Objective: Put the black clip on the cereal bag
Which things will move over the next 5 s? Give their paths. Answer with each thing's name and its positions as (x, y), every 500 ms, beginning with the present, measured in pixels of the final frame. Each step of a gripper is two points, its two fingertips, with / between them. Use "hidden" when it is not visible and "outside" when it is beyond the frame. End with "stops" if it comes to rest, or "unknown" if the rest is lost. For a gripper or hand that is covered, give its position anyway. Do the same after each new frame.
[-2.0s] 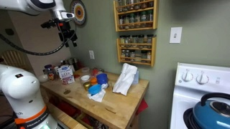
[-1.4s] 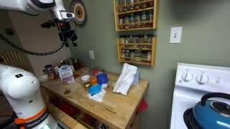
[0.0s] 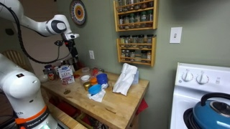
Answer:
gripper: (78, 59)/(74, 58) (79, 64)/(77, 62) (83, 73)/(82, 69) (84, 74)/(83, 70) (83, 77)/(83, 73) (83, 80)/(84, 76) (84, 83)/(85, 78) (85, 83)/(86, 78) (86, 83)/(87, 80) stops

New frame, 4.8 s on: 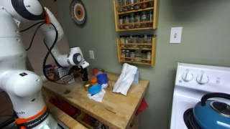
black clip: (87, 84) (87, 83) (87, 82) (83, 77) (79, 73) (75, 66) (70, 63) (61, 62) (61, 63) stops
gripper: (87, 83)/(88, 81) (88, 83)/(88, 81) (88, 82)/(88, 80) (86, 80)/(86, 79) (80, 72)/(80, 71) (73, 65)/(73, 64) (69, 64)/(68, 62) (61, 62)/(60, 61) (62, 64)/(61, 63) stops

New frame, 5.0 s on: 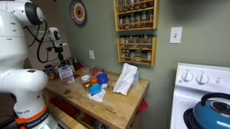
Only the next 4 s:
black clip: (62, 64) (64, 64) (64, 64) (64, 64) (64, 64) (64, 64) (64, 66) (65, 67) (65, 68)

